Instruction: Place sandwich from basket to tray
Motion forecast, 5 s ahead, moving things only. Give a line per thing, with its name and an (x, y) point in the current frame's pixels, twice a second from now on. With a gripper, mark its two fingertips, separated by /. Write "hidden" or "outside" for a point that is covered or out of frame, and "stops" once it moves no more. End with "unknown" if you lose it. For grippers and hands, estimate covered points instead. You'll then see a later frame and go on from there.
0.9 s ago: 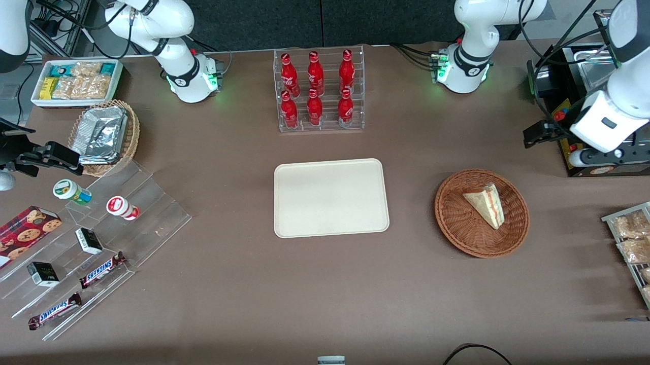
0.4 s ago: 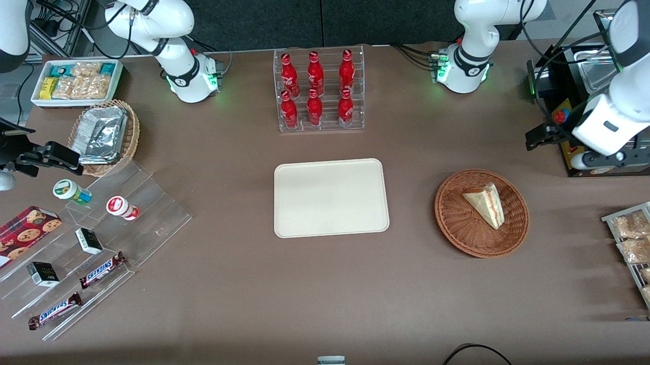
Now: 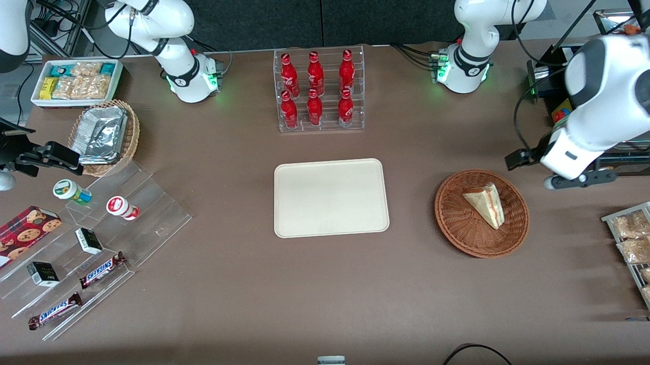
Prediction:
triangular sandwich: (486, 204) (486, 204) (486, 205) (486, 207) (486, 207) (487, 209) (465, 208) (410, 204) (364, 201) (335, 200) (335, 198)
gripper: (510, 168)/(544, 162) (494, 188)/(520, 174) (483, 192)/(506, 179) (480, 201)/(501, 187) (484, 201)/(493, 193) (487, 201)/(491, 198) (472, 199)/(476, 197) (404, 191)/(409, 189) (350, 190)/(355, 190) (333, 189)/(338, 189) (333, 188)/(338, 188)

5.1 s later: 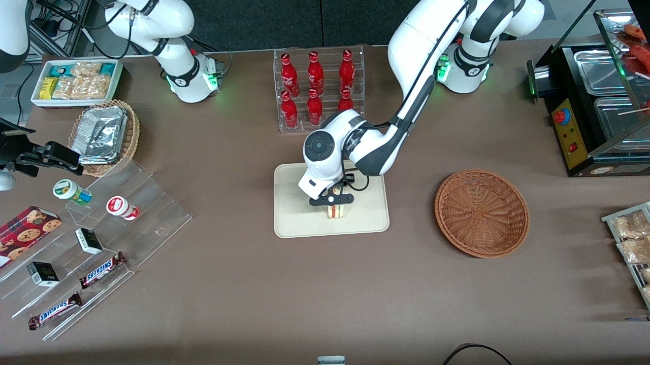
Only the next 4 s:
gripper: (333, 188)/(338, 188) (334, 188)/(338, 188) (326, 189)/(346, 187) (322, 190)/(348, 187) (320, 193)/(348, 190) (353, 202)/(384, 199) (414, 216)/(447, 214) (471, 203)/(506, 202) (494, 171)/(532, 169)

